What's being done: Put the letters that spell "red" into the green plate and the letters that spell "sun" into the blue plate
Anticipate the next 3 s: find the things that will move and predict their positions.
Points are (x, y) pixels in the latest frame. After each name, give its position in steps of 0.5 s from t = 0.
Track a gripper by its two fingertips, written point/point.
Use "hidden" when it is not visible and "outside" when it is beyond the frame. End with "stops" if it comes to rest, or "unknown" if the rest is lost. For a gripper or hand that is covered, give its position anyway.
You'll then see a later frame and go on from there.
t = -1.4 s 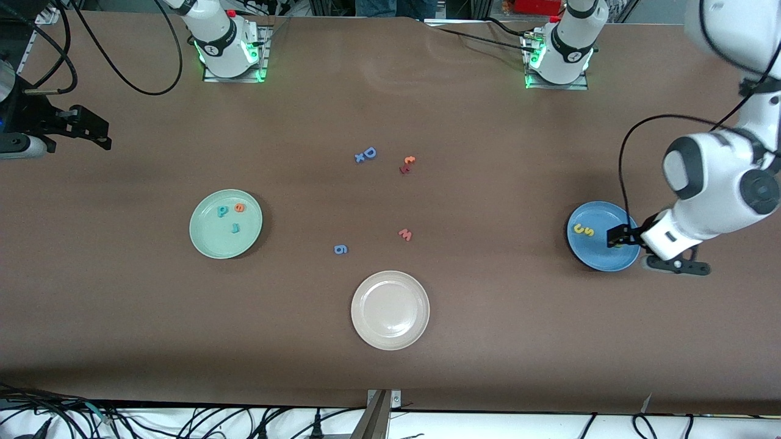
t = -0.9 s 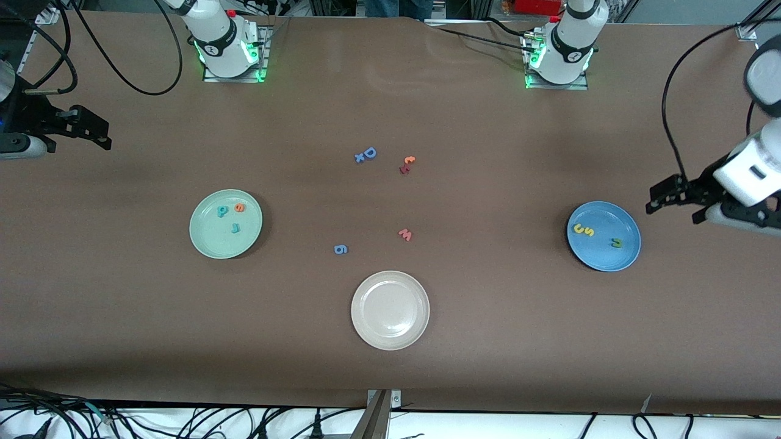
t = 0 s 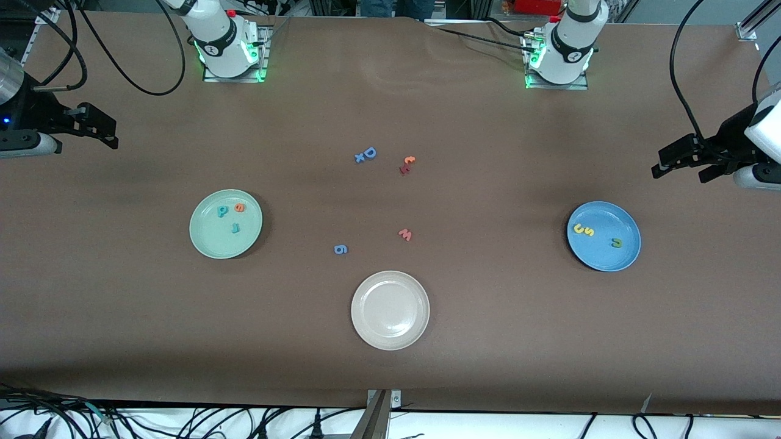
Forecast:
robot's left gripper: (655, 173)/(698, 178) (658, 176)/(704, 176) (648, 171)/(695, 171) (658, 171)/(705, 170) (680, 174)/(726, 170) (670, 158)/(717, 155) (659, 145)/(706, 143)

